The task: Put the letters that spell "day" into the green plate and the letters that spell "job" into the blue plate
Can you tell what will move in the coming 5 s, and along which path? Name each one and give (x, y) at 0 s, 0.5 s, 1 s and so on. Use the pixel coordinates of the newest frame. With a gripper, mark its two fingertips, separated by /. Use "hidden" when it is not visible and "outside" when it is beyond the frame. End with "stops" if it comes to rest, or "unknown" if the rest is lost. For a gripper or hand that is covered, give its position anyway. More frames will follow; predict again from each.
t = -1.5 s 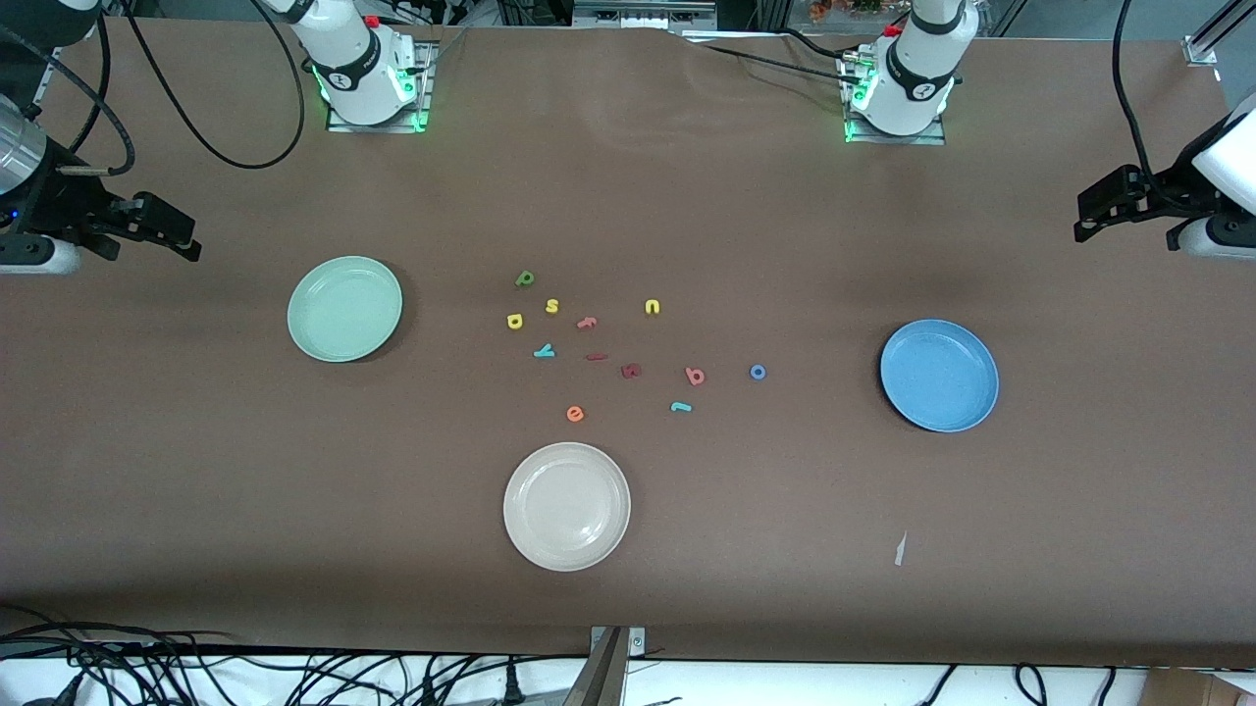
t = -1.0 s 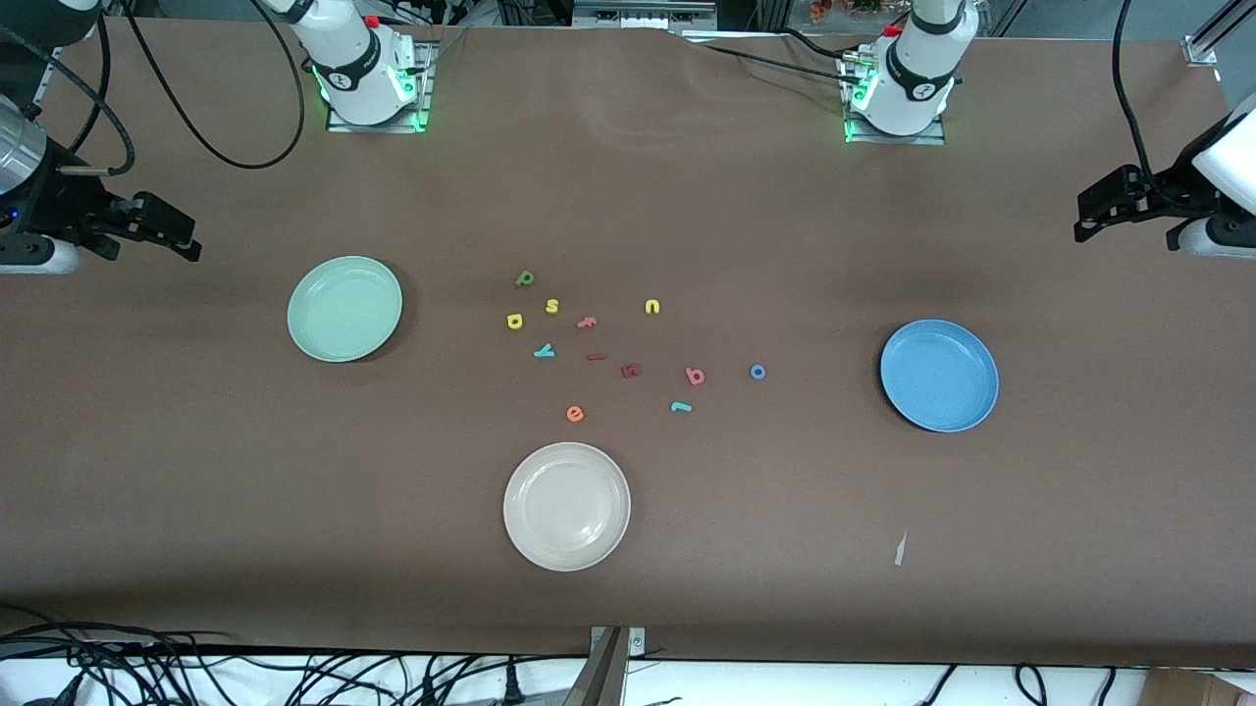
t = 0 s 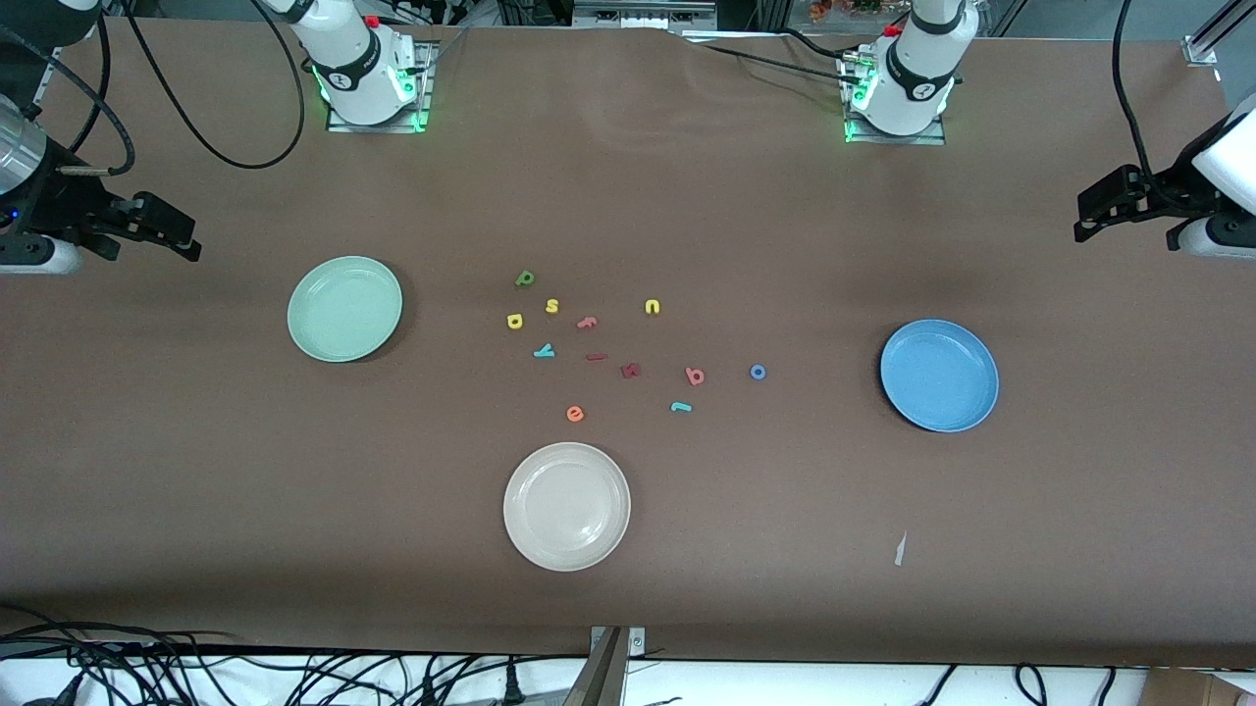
robot's left gripper: (1079, 234)/(1164, 241) (1079, 234)/(1164, 241) (1077, 232)/(1162, 239) (1075, 231)/(1160, 239) (1075, 230)/(1160, 238) (1063, 229)/(1144, 239) (1048, 248)/(1125, 258) (954, 293)/(1022, 310) (846, 333)/(905, 354) (798, 359)/(852, 378) (757, 377)/(807, 391)
robot's right gripper: (119, 253)/(194, 254) (119, 253)/(194, 254) (135, 257)/(210, 258) (295, 297)/(359, 311) (419, 315)/(467, 339) (477, 303)/(517, 332) (489, 304)/(525, 336) (487, 306)/(520, 337) (499, 320)/(515, 335) stops

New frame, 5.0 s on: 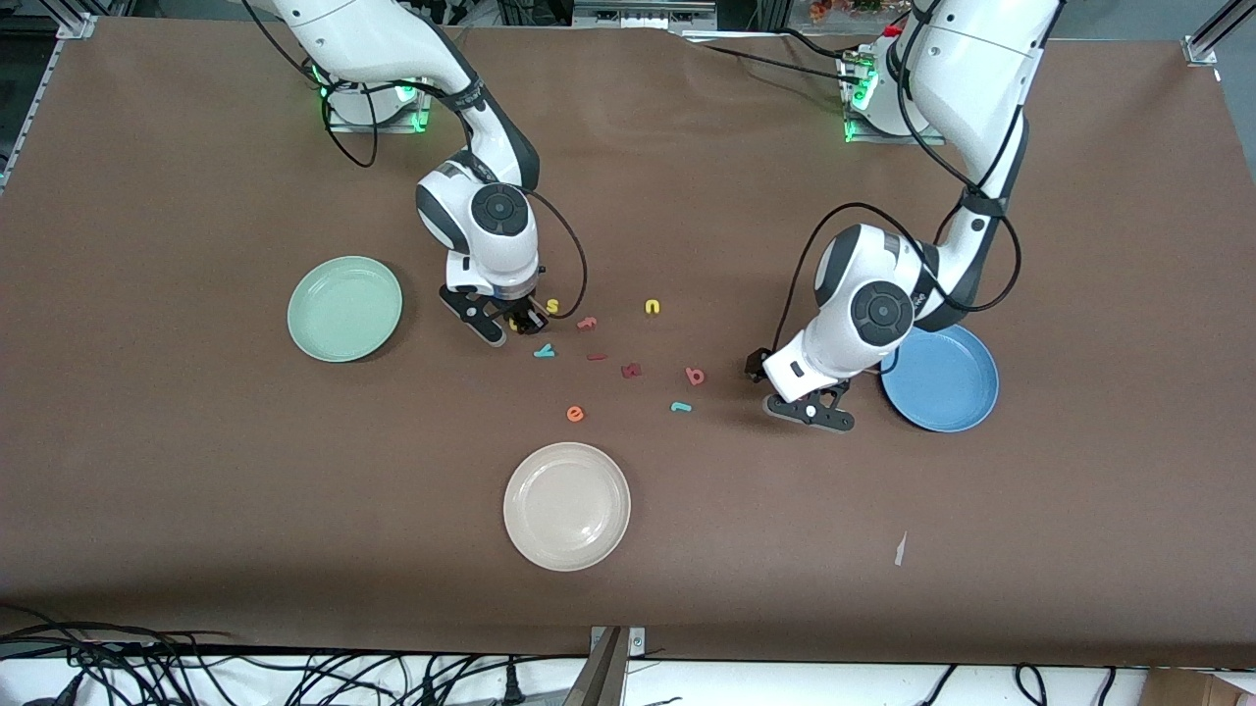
robot's left gripper: (756, 377)/(806, 390) (742, 364)/(790, 378) (735, 359)/(779, 372) (742, 364)/(771, 373) (750, 368)/(766, 373) (751, 370)/(765, 374) (843, 383)/(858, 387) (895, 351)/(910, 356) (888, 348)/(915, 356) (837, 348)/(863, 358) (706, 341)/(733, 349)
robot's right gripper: (508, 318)/(521, 330) (485, 323)/(498, 332) (357, 338)/(374, 344) (328, 319)/(357, 328) (366, 331)/(419, 341) (459, 349)/(505, 375) (516, 340)/(555, 370) (529, 332)/(566, 359) (539, 344)/(553, 355) (516, 352)/(528, 360) (382, 346)/(397, 351)

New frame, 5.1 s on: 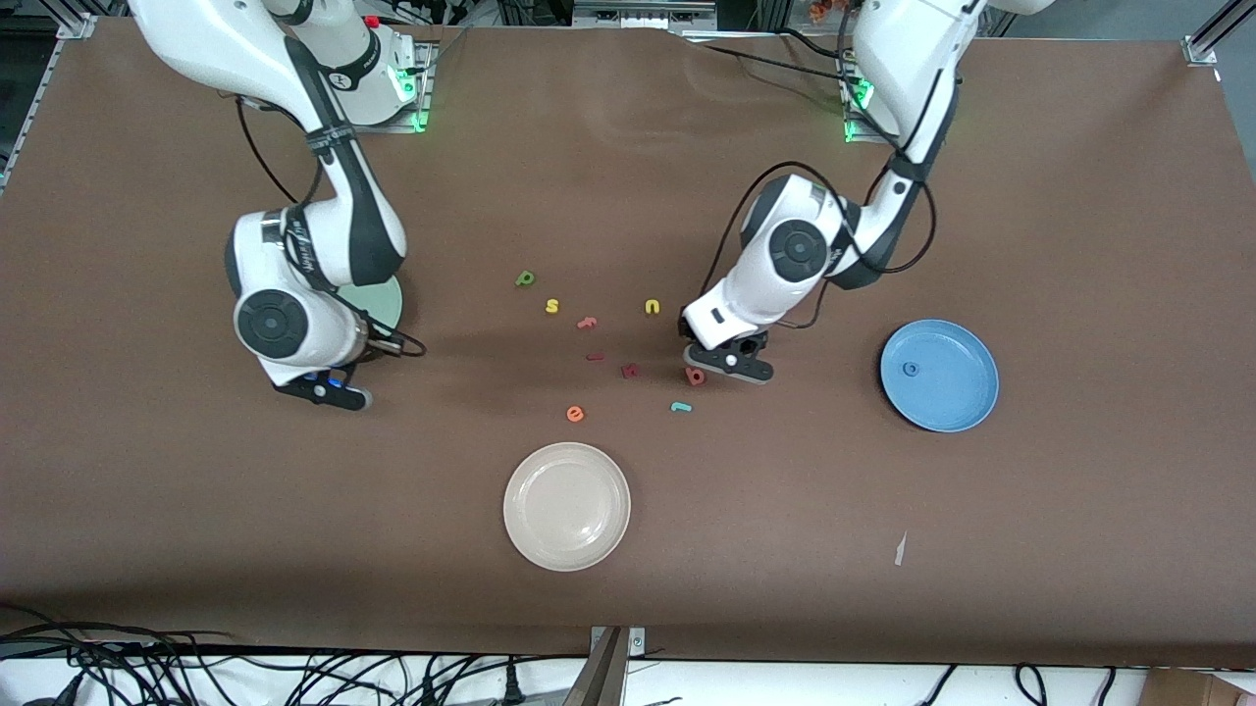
red letter b: (695, 375) hidden hidden hidden hidden hidden hidden hidden (905, 378) hidden hidden
robot's left gripper: (690, 342)/(717, 350) (684, 368)/(711, 375) (673, 365)/(710, 375) (672, 368)/(710, 378) (677, 371)/(707, 379) (682, 373)/(702, 378) (684, 374)/(703, 380) (741, 390)/(762, 394) (875, 389)/(895, 396) (900, 368)/(920, 377) (890, 363)/(927, 381)
robot's right gripper: (364, 337)/(379, 341) (341, 303)/(359, 307) (357, 289)/(408, 304) (475, 264)/(522, 284) (505, 270)/(546, 286) (514, 275)/(546, 288) (522, 283)/(534, 288) (405, 300)/(420, 303) (310, 299)/(325, 301) (308, 298)/(337, 302) (276, 312)/(330, 317)

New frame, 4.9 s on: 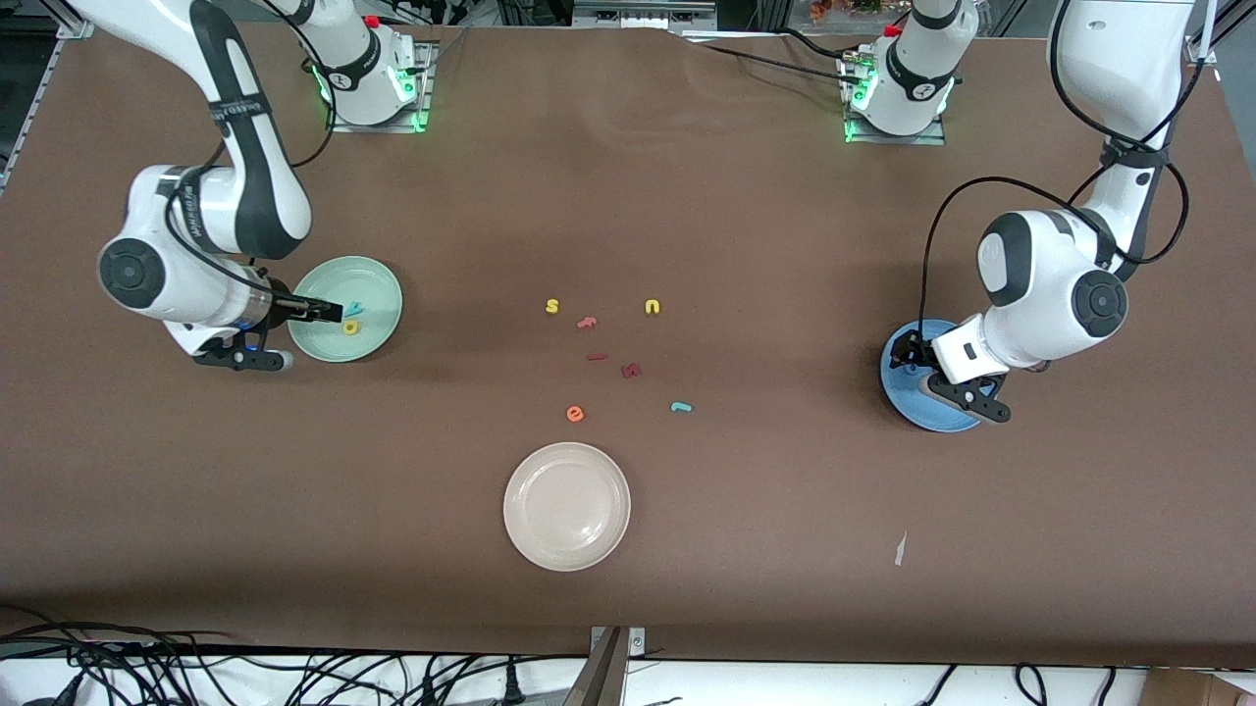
robot's left gripper: (893, 363)/(930, 381) (789, 360)/(828, 377) (695, 374)/(733, 391) (672, 381)/(708, 403) (653, 381)/(686, 405) (662, 389)/(696, 413) (663, 392)/(696, 415) (666, 398)/(689, 414) (673, 405)/(680, 410) (702, 426)/(709, 430) (818, 427)/(827, 430)
robot's right gripper: (280, 311)/(333, 316) (228, 313)/(294, 313) (158, 285)/(232, 288) (114, 257)/(190, 258) (125, 246)/(203, 246) stops

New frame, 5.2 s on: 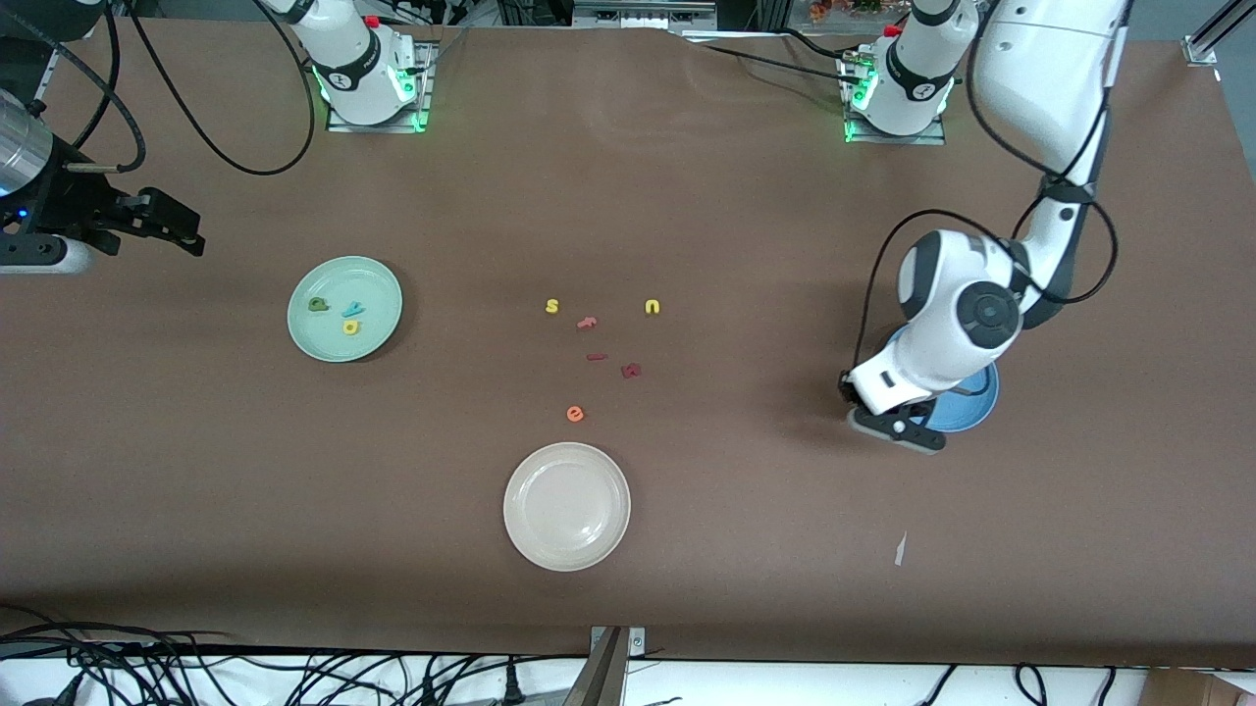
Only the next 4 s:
robot's left gripper: (855, 409)/(863, 412) (921, 373)/(929, 376) (951, 369)/(959, 373) (947, 368)/(958, 373) (934, 359)/(977, 379) (957, 339)/(1014, 365) (1008, 291)/(1072, 319) (1071, 223)/(1149, 250) (1049, 210)/(1134, 220)

